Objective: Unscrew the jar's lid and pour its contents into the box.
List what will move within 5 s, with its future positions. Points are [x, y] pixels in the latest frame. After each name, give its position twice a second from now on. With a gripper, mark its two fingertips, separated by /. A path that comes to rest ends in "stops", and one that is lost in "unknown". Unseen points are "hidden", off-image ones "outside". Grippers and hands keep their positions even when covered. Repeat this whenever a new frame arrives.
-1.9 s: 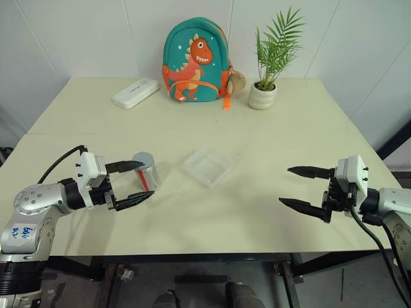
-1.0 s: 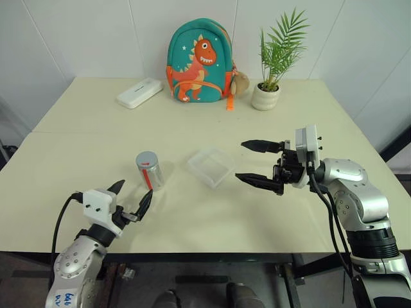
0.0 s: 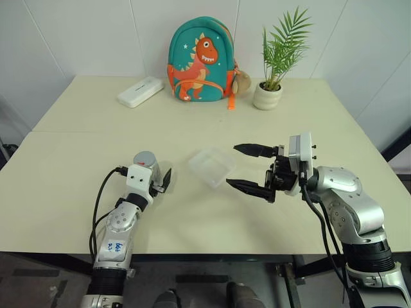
silver jar with red stripe: [148, 172] [152, 171] [168, 175] [178, 177] [184, 182] [183, 183] [172, 176] stops
gray lid with red arrow: [145, 160] [150, 159] [166, 159] [177, 159] [184, 163] [183, 164] [171, 157] stops
left gripper: [139, 164]/[171, 168] [145, 159]/[170, 162] [178, 164]/[189, 177] [195, 165]/[200, 184] [201, 170]/[207, 190] [201, 172]/[208, 193] [191, 166]/[197, 185] stops
right gripper: [233, 148]/[225, 180] [234, 148]/[225, 179] [197, 143]/[185, 173] [180, 143]/[169, 171] [177, 149]/[172, 174] [178, 149]/[176, 175] [182, 138]/[182, 168] [171, 133]/[165, 166] [176, 131]/[171, 164] [195, 132]/[194, 163] [175, 134]/[170, 164]

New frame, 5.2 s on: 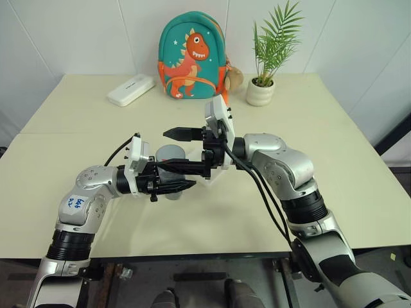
right gripper: [162, 134]/[155, 164] [176, 130]/[172, 159] [184, 128]/[181, 157] [161, 137]/[153, 166] [178, 135]/[172, 162] [213, 131]/[211, 157] [188, 135]/[183, 162] [163, 139]/[156, 168] [168, 140]/[162, 168] [174, 141]/[168, 167] [179, 138]/[174, 164]

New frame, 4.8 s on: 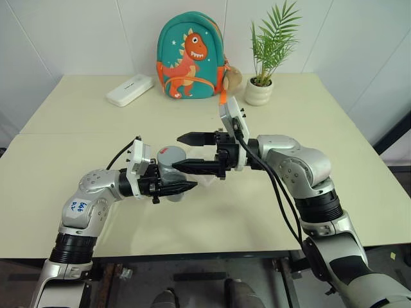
silver jar with red stripe: [173, 177] [173, 177] [173, 177] [173, 177] [173, 177] [174, 176] [167, 171] [162, 139] [173, 128] [183, 116] [192, 113]
gray lid with red arrow: [171, 157] [171, 158] [171, 158] [171, 158] [172, 158] [188, 113] [263, 161] [279, 177] hidden hidden hidden
left gripper: [195, 166]/[198, 184] [195, 166]/[198, 184] [195, 166]/[198, 184] [195, 166]/[198, 184] [195, 166]/[198, 184] [195, 166]/[198, 184] [189, 161]/[192, 177] [182, 130]/[188, 143] [187, 120]/[193, 132] [189, 110]/[194, 106] [198, 108]/[206, 99]
right gripper: [177, 139]/[171, 165] [182, 137]/[177, 162] [179, 134]/[176, 157] [167, 145]/[162, 171] [162, 148]/[158, 168] [182, 105]/[172, 117] [260, 154]/[249, 162] [274, 150]/[259, 163] [255, 147]/[241, 167] [244, 154]/[230, 175] [243, 155]/[228, 174]

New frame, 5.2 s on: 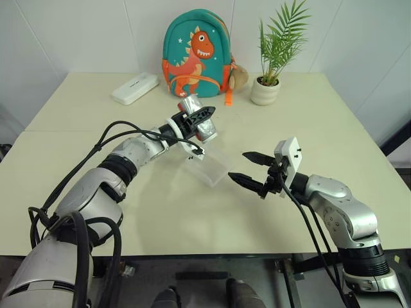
silver jar with red stripe: [198, 118] [198, 122] [189, 131] [179, 139] [184, 107] [196, 110] [168, 122] [131, 134] [104, 145] [97, 157] [96, 158]
small brown pellet: hidden hidden hidden hidden hidden [222, 162] [221, 168] [219, 168] [218, 169] stops
left gripper: [205, 112]/[216, 108] [205, 116]/[215, 111] [193, 128]/[202, 126] [180, 135]/[192, 147] [187, 101]/[198, 94] [203, 107]/[214, 101] [170, 117]/[184, 115] [128, 128]/[146, 130] [96, 137]/[120, 141] [87, 150]/[118, 155] [77, 166]/[110, 172]
right gripper: [242, 154]/[227, 173] [242, 153]/[227, 173] [242, 155]/[227, 174] [242, 157]/[228, 175] [241, 157]/[227, 176] [239, 157]/[225, 175] [242, 151]/[229, 172] [246, 144]/[234, 168] [245, 143]/[235, 171] [244, 143]/[233, 172] [242, 144]/[233, 172]

